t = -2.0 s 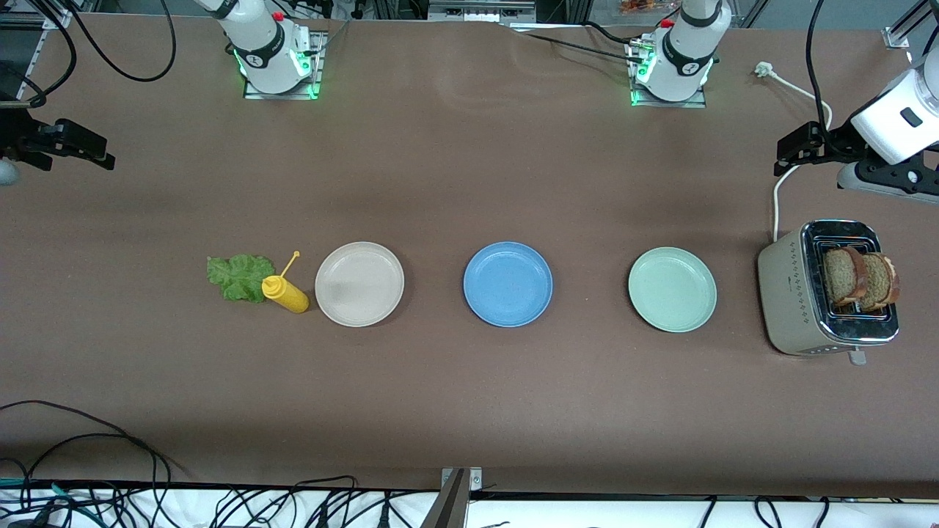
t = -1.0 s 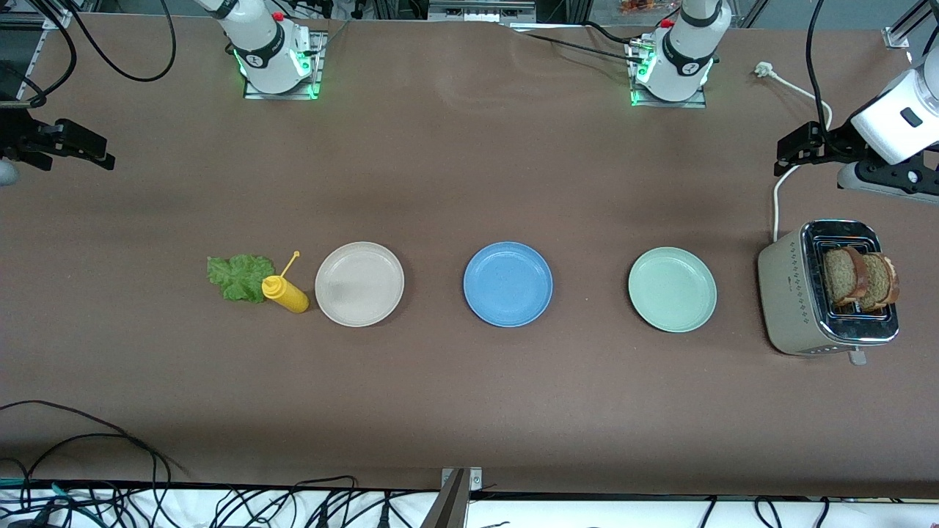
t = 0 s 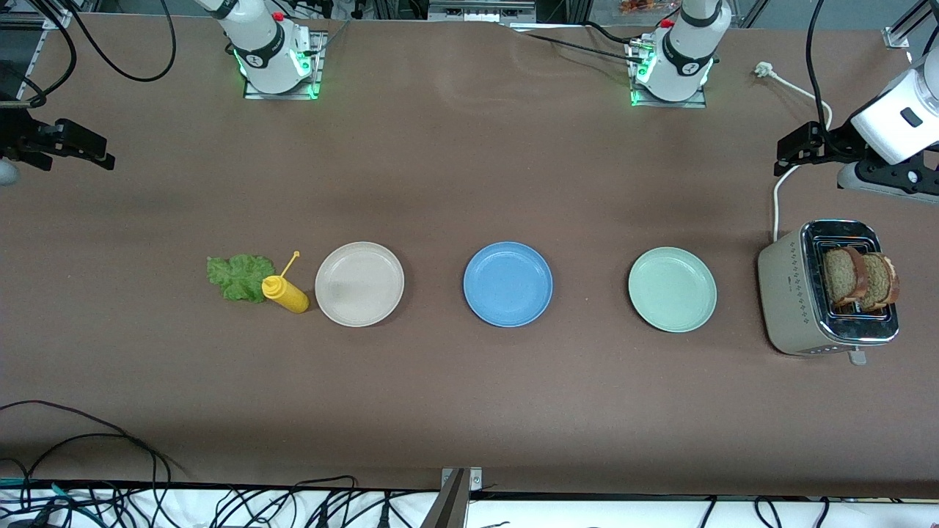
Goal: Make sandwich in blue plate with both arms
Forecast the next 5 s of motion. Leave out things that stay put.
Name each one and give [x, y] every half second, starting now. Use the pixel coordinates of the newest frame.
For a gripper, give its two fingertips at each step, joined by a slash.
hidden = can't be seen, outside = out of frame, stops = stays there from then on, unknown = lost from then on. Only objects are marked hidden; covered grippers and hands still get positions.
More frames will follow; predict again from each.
robot's left gripper: [778, 170]/[836, 182] [778, 170]/[836, 182] [778, 170]/[836, 182] [778, 170]/[836, 182] [779, 170]/[838, 182] [800, 177]/[858, 185] [830, 213]/[889, 219] [842, 273]/[897, 282] [837, 281]/[884, 288] [834, 277]/[849, 279] [843, 271]/[849, 271]
robot's right gripper: [52, 165]/[109, 164] [51, 162]/[109, 162] [40, 158]/[98, 156] stops

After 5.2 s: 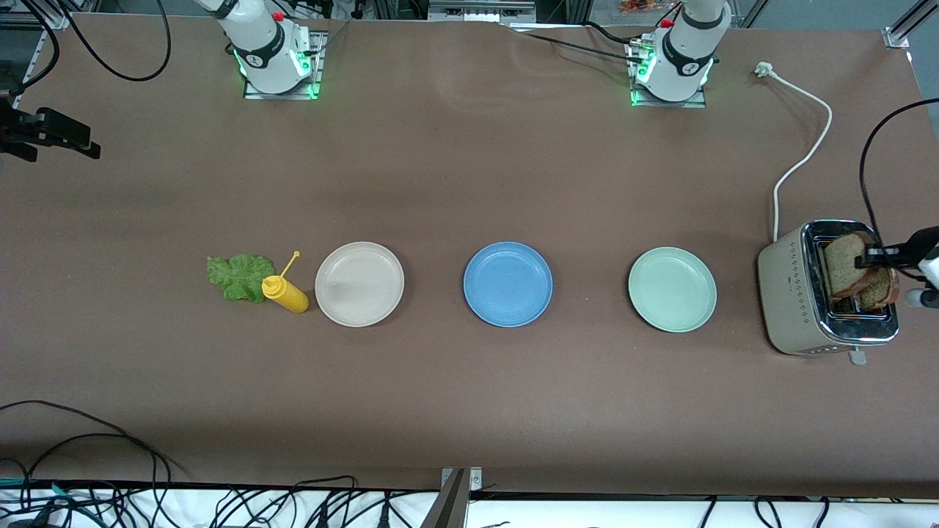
slice of bread: [850, 265] [853, 245] [743, 244] [605, 256] [522, 272] [508, 274] [508, 280] stops
robot's left gripper: [859, 262]/[863, 263] [875, 239]/[880, 240] [761, 238]/[765, 241] [620, 257]/[623, 260] [534, 273]/[536, 275] [519, 275]/[521, 276] [520, 281]/[530, 289] [540, 287]/[565, 307] [599, 293]/[630, 319] [678, 274]/[722, 302] [731, 207]/[789, 230]
robot's right gripper: [37, 156]/[96, 153] [37, 155]/[95, 153] [36, 155]/[95, 153] [36, 156]/[94, 153] [35, 156]/[94, 154] [35, 156]/[94, 154] [35, 156]/[94, 154] [33, 155]/[91, 153] [34, 156]/[93, 155] [48, 164]/[106, 161] [93, 204]/[148, 199]

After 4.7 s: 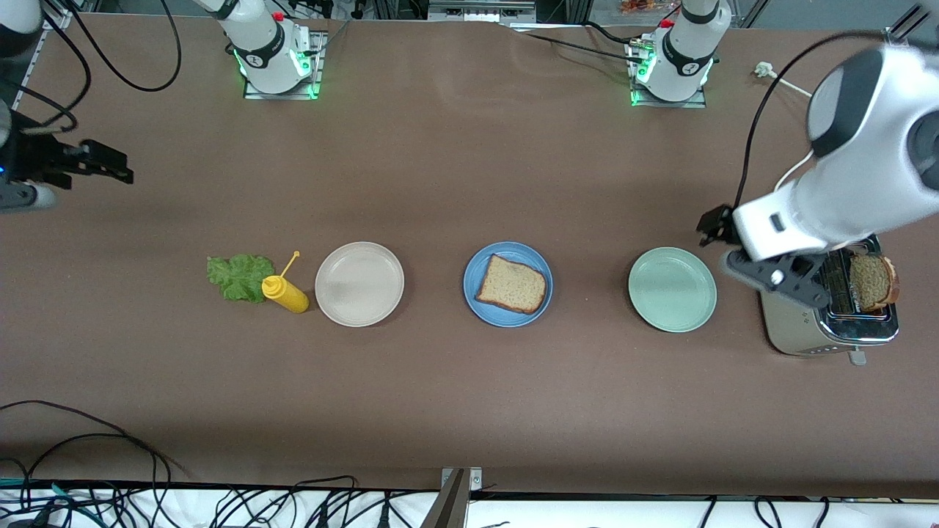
green lettuce leaf: [242, 277] [242, 277] [242, 277] [242, 277] [242, 277] [242, 277] [244, 278] [245, 279] [243, 284] [233, 281] [219, 266]
robot's left gripper: [704, 243]/[756, 268] [742, 191]/[802, 211] [757, 162]/[818, 179] [753, 157]/[812, 173] stops
robot's right gripper: [70, 182]/[127, 177] [101, 217]/[155, 212] [111, 231]/[162, 226] [141, 247]/[186, 243] [176, 274]/[218, 270] [210, 279]/[248, 274] [218, 283]/[256, 277] [228, 282]/[260, 275] [241, 281]/[246, 280] [230, 274]/[231, 273] [215, 255]/[216, 255]

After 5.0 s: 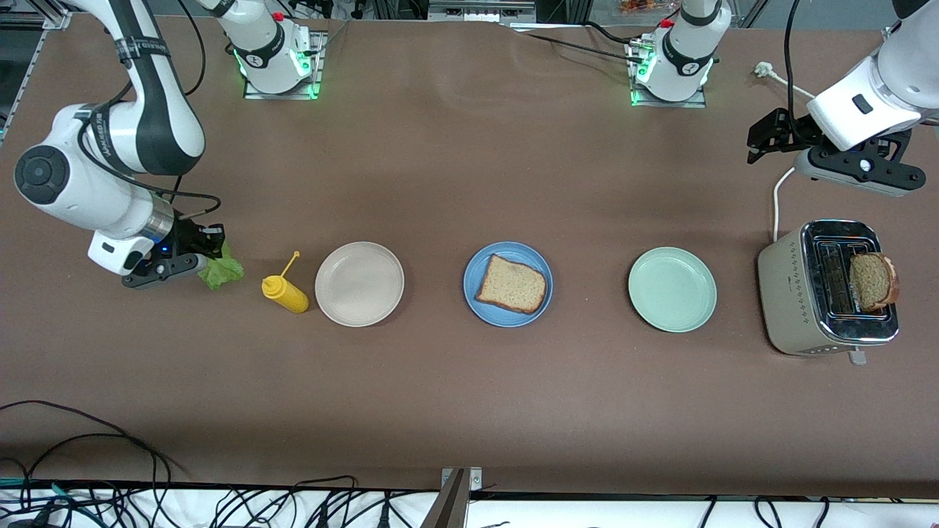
green lettuce leaf: [219, 265] [237, 246] [299, 235] [374, 239] [435, 246] [471, 260] [489, 274] [499, 285] [501, 292] [501, 294] [502, 285]
robot's right gripper: [215, 255]/[216, 254] [231, 233]/[233, 233] [297, 219]/[298, 219] [368, 224]/[370, 224] [441, 233]/[443, 233] [477, 251]/[479, 252] [501, 266]/[503, 267] [514, 273]/[515, 274] [511, 283]/[512, 284] [505, 285]/[516, 291] [493, 275]/[526, 293]

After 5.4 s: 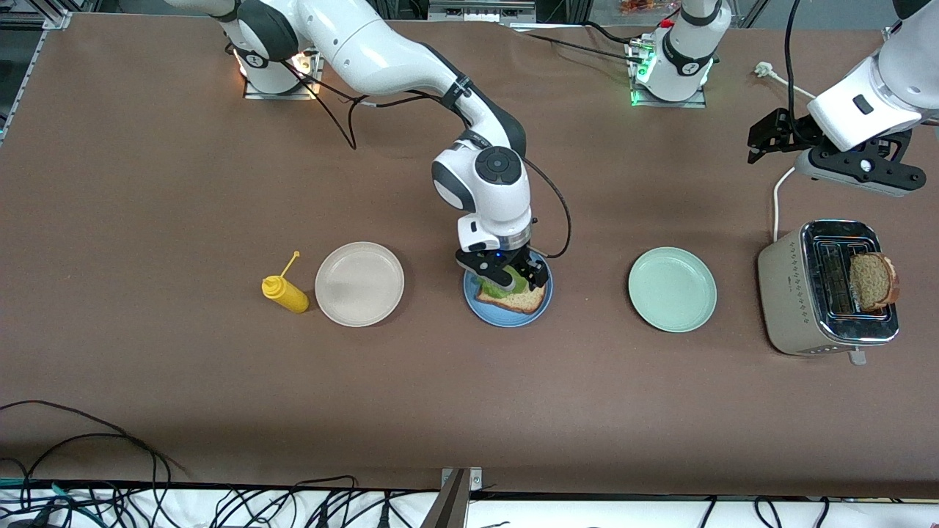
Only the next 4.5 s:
robot's left gripper: [753, 158]/[811, 173] [753, 158]/[811, 173] [753, 158]/[811, 173] [753, 158]/[811, 173] [753, 158]/[811, 173] [753, 158]/[811, 173] [753, 158]/[812, 173] [771, 161]/[829, 174] [817, 192]/[875, 197] [864, 249]/[918, 248]
robot's right gripper: [498, 269]/[532, 288] [500, 268]/[532, 288] [493, 267]/[528, 287] [483, 275]/[521, 291] [424, 297]/[466, 309] [340, 297]/[388, 297] [263, 296]/[311, 281] [217, 283]/[257, 254] [201, 282]/[228, 245] [233, 284]/[250, 244]

